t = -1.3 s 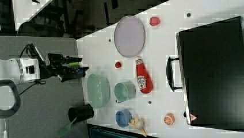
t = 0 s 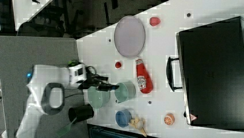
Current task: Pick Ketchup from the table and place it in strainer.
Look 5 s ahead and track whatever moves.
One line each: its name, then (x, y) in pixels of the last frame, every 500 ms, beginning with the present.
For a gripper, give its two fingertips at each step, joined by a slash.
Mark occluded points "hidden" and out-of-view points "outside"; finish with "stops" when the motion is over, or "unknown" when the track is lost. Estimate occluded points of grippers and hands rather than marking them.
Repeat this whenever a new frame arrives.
red ketchup bottle: (143, 77) (143, 77) (143, 77) (143, 77) (142, 75) (129, 77) (110, 81) (90, 85) (87, 88) (88, 91) (89, 93)
black robot gripper: (108, 79)/(119, 87) (121, 76)/(128, 80) (133, 76)/(138, 77) (146, 80)/(151, 81) (145, 79)/(149, 80) (131, 81)/(136, 82) (112, 85)/(116, 86) (92, 89)/(97, 90) (89, 92)/(93, 93) (89, 95)/(93, 96) (90, 98)/(93, 99)

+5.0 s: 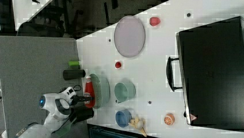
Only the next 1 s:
red ketchup bottle: (89, 93) (95, 94) (98, 94)
black robot gripper: (90, 98)/(93, 99) (85, 94)/(91, 96) (83, 92)/(90, 94)

